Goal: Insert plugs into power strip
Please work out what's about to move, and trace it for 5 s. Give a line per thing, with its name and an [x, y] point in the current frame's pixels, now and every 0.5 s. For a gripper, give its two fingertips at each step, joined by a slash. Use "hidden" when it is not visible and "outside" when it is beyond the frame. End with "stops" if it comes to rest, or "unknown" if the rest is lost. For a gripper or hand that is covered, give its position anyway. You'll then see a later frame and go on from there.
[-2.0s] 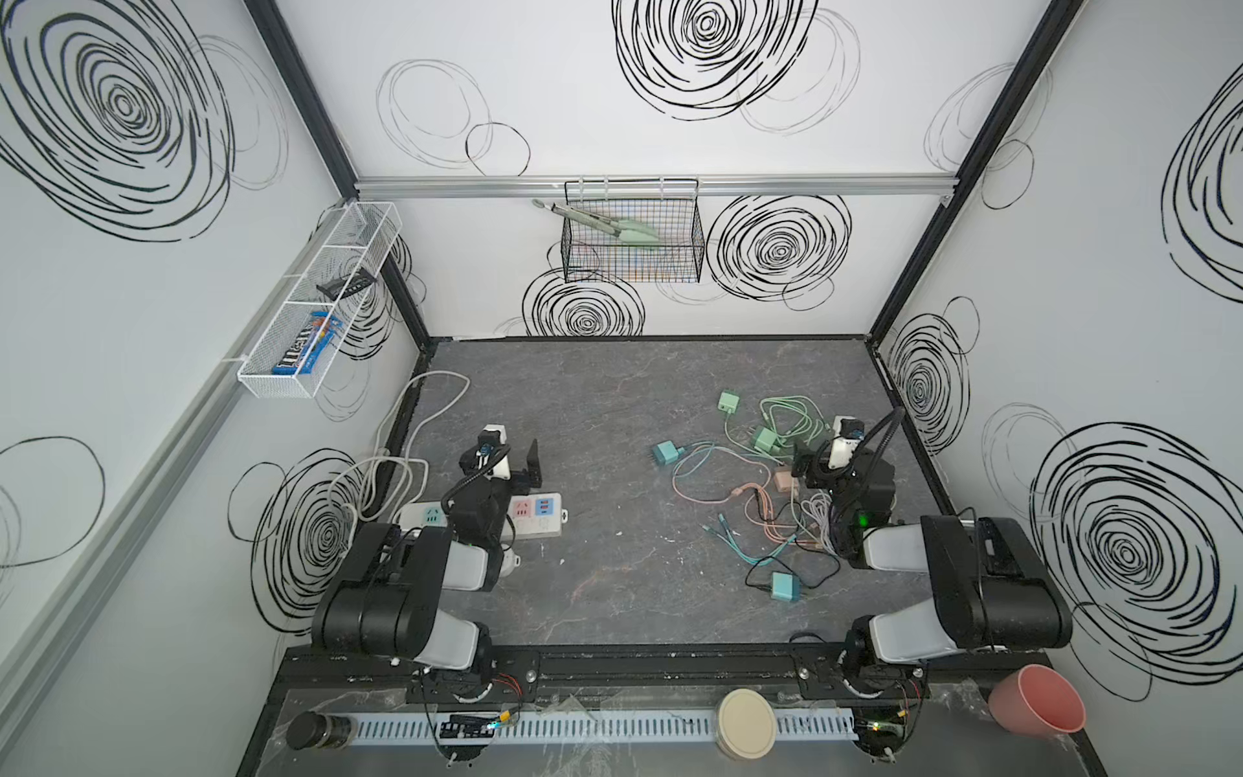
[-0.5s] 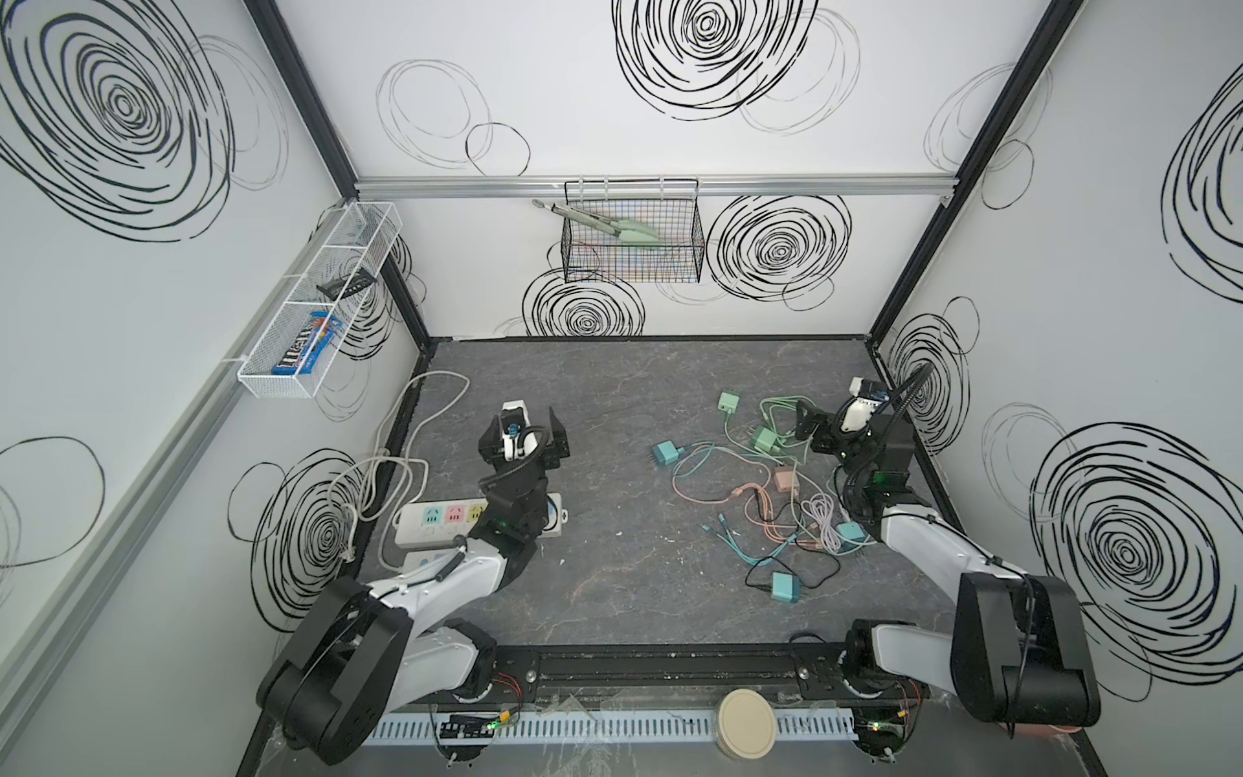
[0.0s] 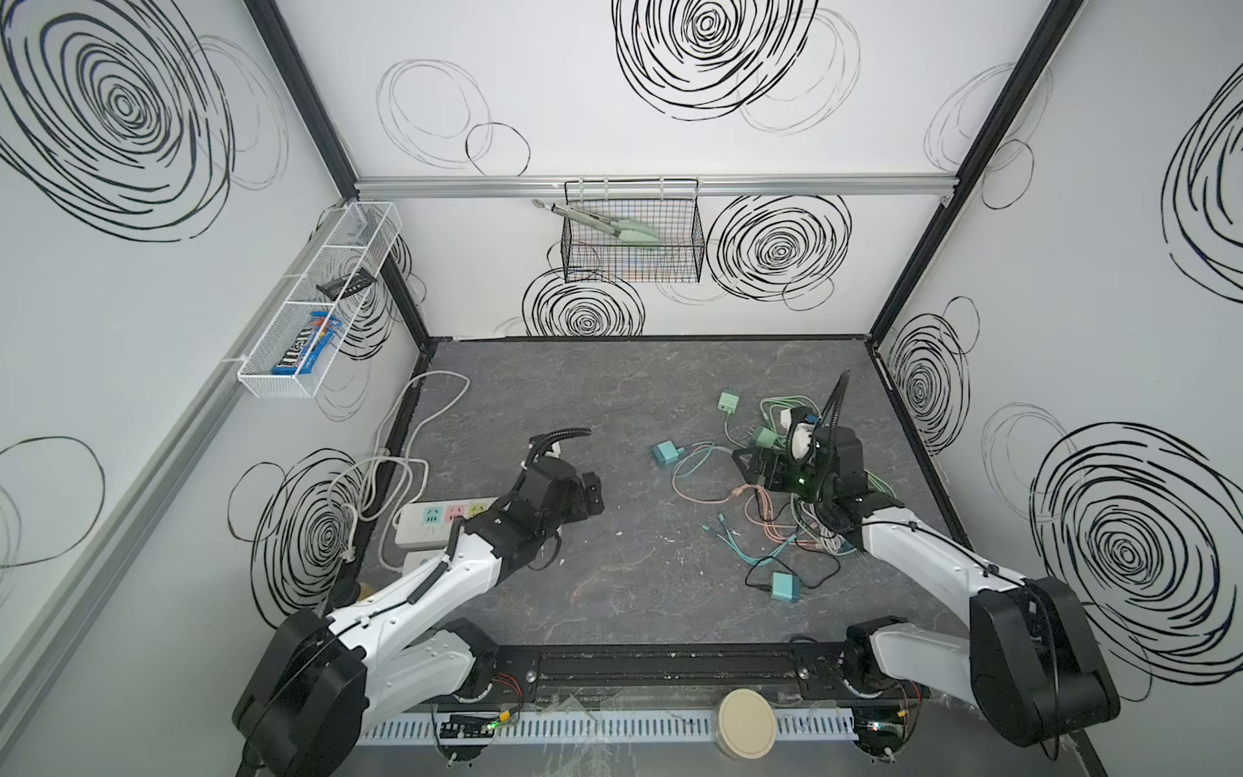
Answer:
long white power strip with colored sockets: [480, 519] [480, 519] [482, 516] [486, 507] [492, 497] [495, 497] [495, 497] [530, 478] [577, 443] stops
left gripper: [594, 478]/[600, 507] [566, 491]/[575, 519] [573, 499]/[582, 530] [580, 489]/[588, 521] [558, 459]/[565, 486] [445, 468]/[439, 494] [435, 484]/[439, 515] [480, 466]/[488, 495] [550, 441]/[559, 466] [546, 413]/[555, 434] [563, 383]/[571, 406]
right gripper: [734, 453]/[748, 482] [734, 456]/[749, 485] [737, 458]/[750, 487] [740, 456]/[752, 485] [740, 450]/[751, 479] [738, 447]/[750, 476] [736, 447]/[750, 476] [736, 447]/[750, 476] [711, 453]/[726, 482] [691, 443]/[707, 471] [709, 440]/[721, 471]

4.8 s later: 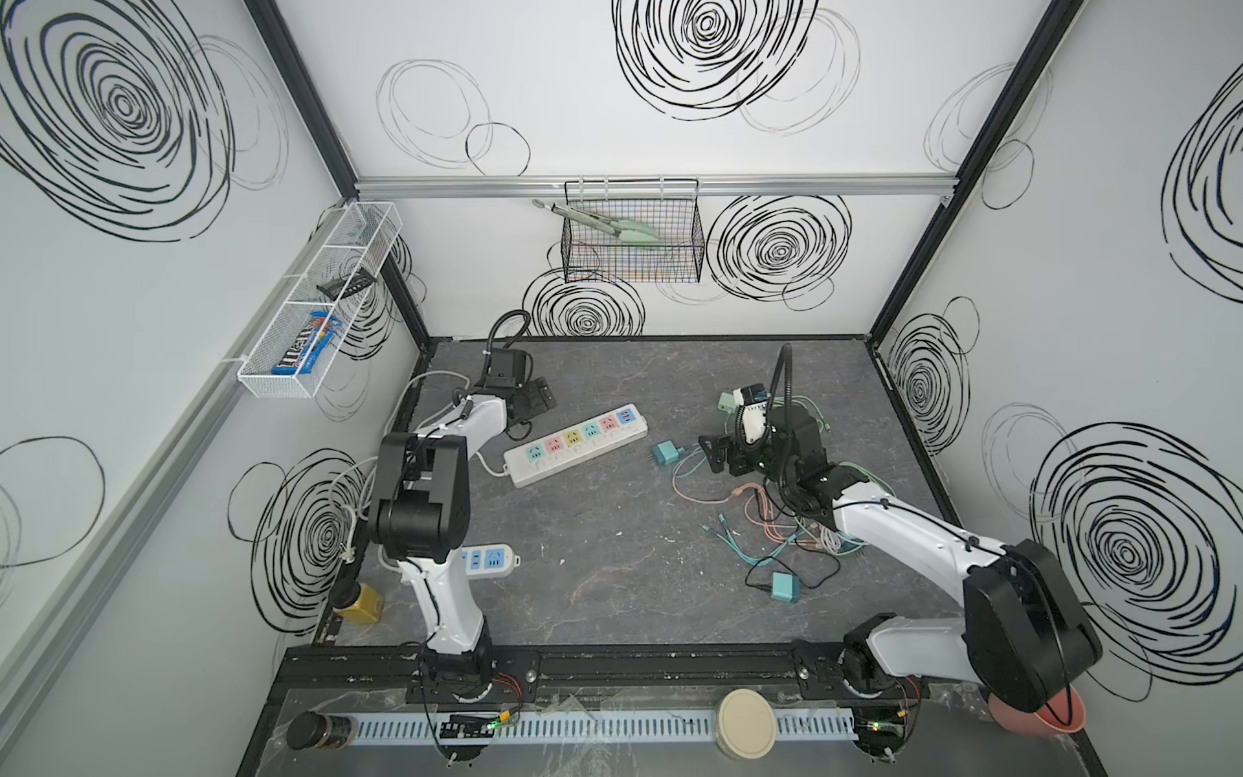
long white power strip with colored sockets: [577, 443] [577, 444] [576, 464] [574, 478] [572, 478] [570, 478] [580, 468] [615, 447] [658, 432] stops
teal plug with teal cable: [666, 453] [666, 453] [667, 460] [668, 464] [668, 464] [668, 464] [674, 464] [695, 462] [724, 462] stops
left gripper: [544, 383]/[554, 404] [602, 387]/[605, 412] [656, 416]/[654, 443] [675, 439]/[671, 467] [600, 444]/[601, 471] [524, 450]/[531, 476] [496, 448]/[506, 473] [523, 439]/[535, 463] [547, 433]/[560, 461] [556, 433]/[569, 463] [566, 434]/[577, 465]
right gripper: [699, 439]/[713, 470] [727, 441]/[736, 474] [730, 443]/[740, 477] [720, 446]/[729, 481] [673, 453]/[680, 486] [625, 459]/[630, 491] [614, 453]/[615, 484] [652, 433]/[650, 465] [695, 420]/[691, 451] [698, 423]/[694, 454] [715, 431]/[711, 462]

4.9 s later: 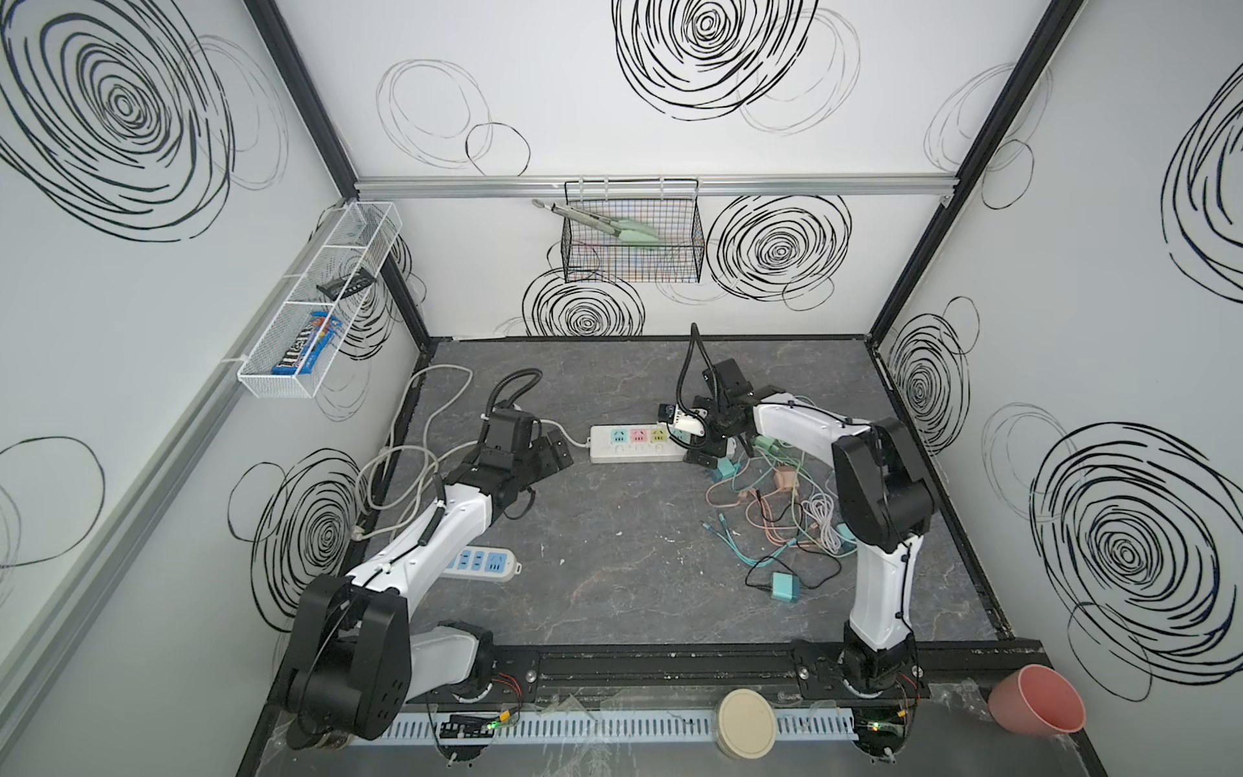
teal plug with teal cable: [724, 466] [722, 467] [721, 468] hidden hidden hidden hidden hidden hidden hidden [696, 458]
left gripper: [561, 433]/[573, 464] [579, 436]/[588, 468] [596, 439]/[604, 472] [602, 439]/[609, 473] [608, 439]/[614, 474] [606, 437]/[612, 474] [605, 438]/[612, 474] [606, 439]/[612, 475] [609, 442]/[615, 478] [637, 441]/[646, 470] [670, 443]/[682, 461]
right gripper: [705, 431]/[699, 462] [743, 430]/[742, 462] [781, 429]/[785, 462] [748, 444]/[747, 472] [715, 458]/[709, 482] [703, 458]/[700, 482] [715, 464]/[712, 490] [714, 462]/[710, 487] [712, 467]/[708, 491] [711, 459]/[704, 483] [704, 450]/[693, 472]

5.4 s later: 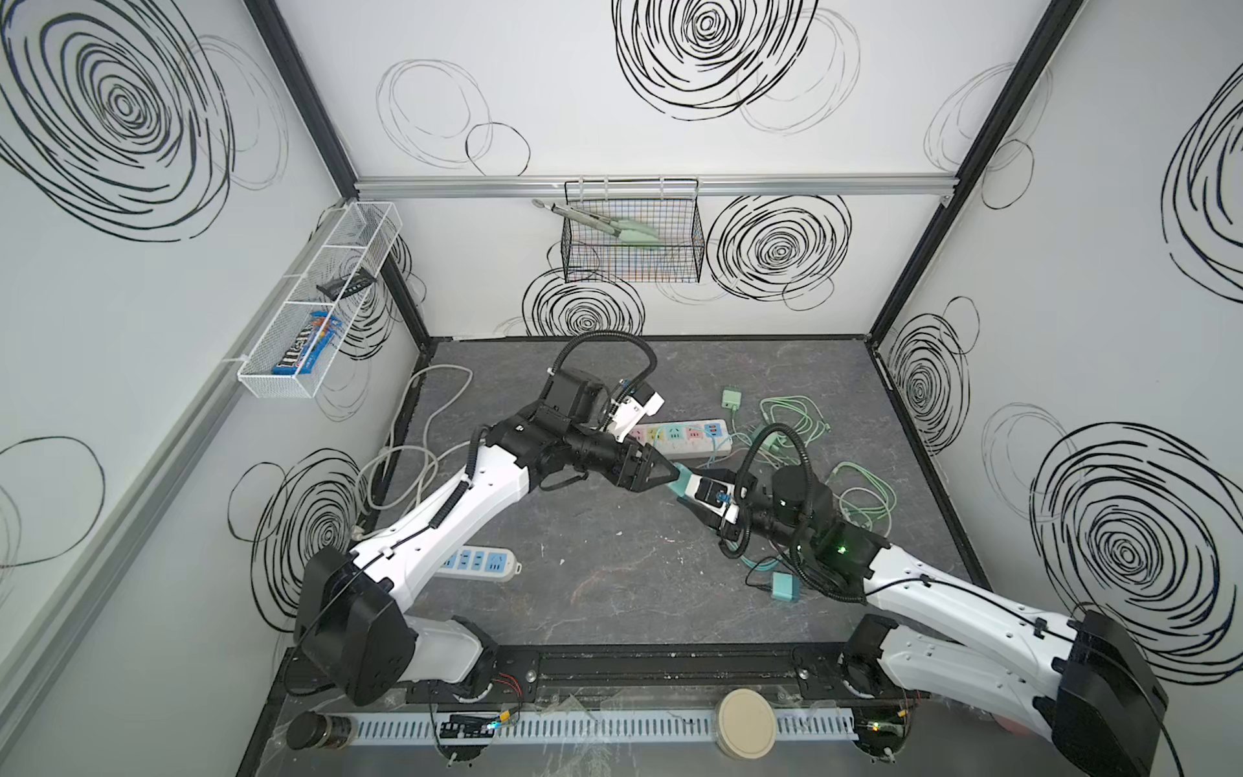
teal plug with teal cable: [682, 480] [674, 488] [676, 460] [681, 449] [680, 436] [682, 418] [684, 375] [581, 300] hidden hidden hidden
left gripper: [668, 464]/[678, 480] [674, 470]/[678, 486] [676, 451]/[678, 466] [679, 439]/[678, 456] [679, 426]/[676, 443] [682, 409]/[678, 425] [683, 367]/[679, 384] [585, 290]/[580, 308] [460, 280]/[462, 299] [452, 314]/[455, 331] [510, 346]/[509, 363]
right gripper: [691, 472]/[682, 493] [686, 478]/[678, 501] [719, 449]/[738, 486] [738, 444]/[751, 474] [753, 413]/[759, 444] [776, 353]/[776, 382] [810, 223]/[804, 236] [721, 186]/[716, 196] [596, 291]/[610, 315] [589, 366]/[615, 396] [655, 392]/[677, 424]

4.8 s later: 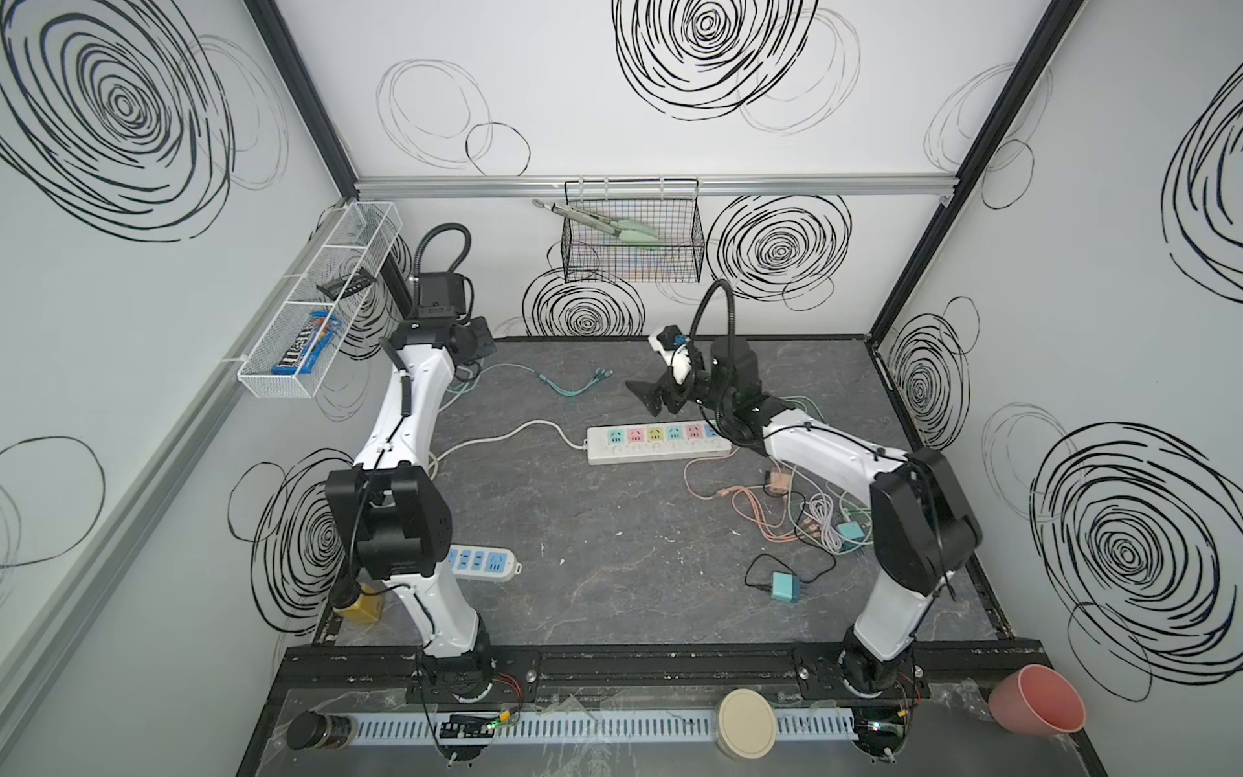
teal plug with teal cable: hidden hidden [583, 385] hidden hidden [587, 388] [591, 392] [586, 406] hidden hidden [614, 429]
left gripper: [484, 336]/[486, 354] [549, 362]/[545, 378] [591, 380]/[583, 395] [597, 388]/[587, 402] [603, 397]/[592, 409] [593, 390]/[583, 402] [590, 390]/[582, 403] [587, 403]/[580, 415] [609, 415]/[597, 424] [622, 422]/[608, 430] [626, 428]/[608, 433]
right gripper: [627, 383]/[653, 412] [698, 406]/[714, 443] [731, 424]/[745, 465] [710, 434]/[730, 471] [688, 445]/[714, 477] [621, 441]/[650, 467] [581, 430]/[609, 453] [600, 371]/[608, 395] [640, 356]/[642, 381] [656, 358]/[658, 383] [656, 360]/[658, 385]

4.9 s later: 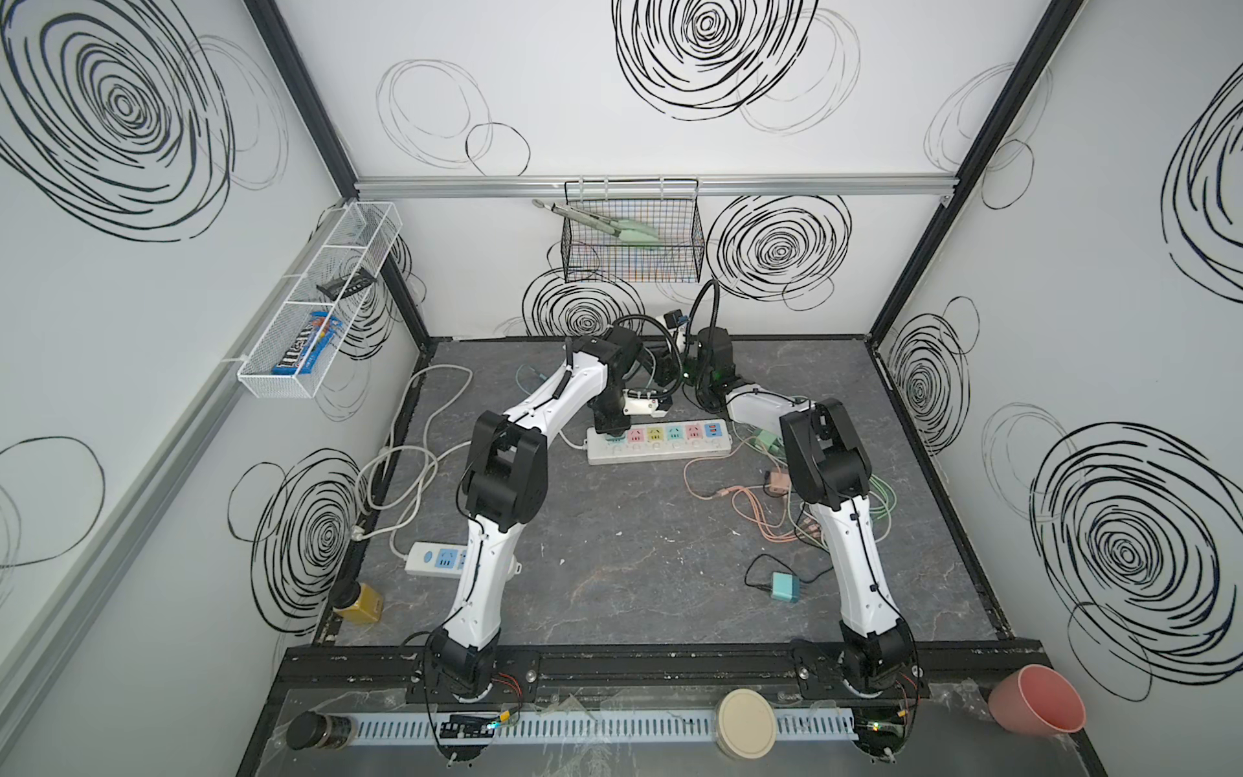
pink plug with pink cable: [779, 482] [779, 482] [779, 482] [779, 482] [779, 482] [779, 482] [779, 481] [779, 480] [770, 475] [734, 478] [660, 499]
left gripper: [625, 427]/[608, 433] [628, 430]/[609, 435] [627, 429]/[608, 435] [621, 415]/[600, 427] [624, 374]/[604, 404] [608, 361]/[600, 393] [625, 395]/[615, 426] [641, 430]/[630, 459] [680, 459]/[660, 490] [719, 476]/[688, 509] [724, 472]/[689, 505]
right gripper: [656, 359]/[658, 385] [654, 364]/[658, 388] [653, 372]/[660, 395] [661, 383]/[675, 408] [702, 402]/[716, 430] [744, 433]/[746, 463] [752, 434]/[754, 463] [761, 435]/[762, 464] [756, 402]/[760, 423] [746, 359]/[752, 370] [740, 342]/[748, 352]

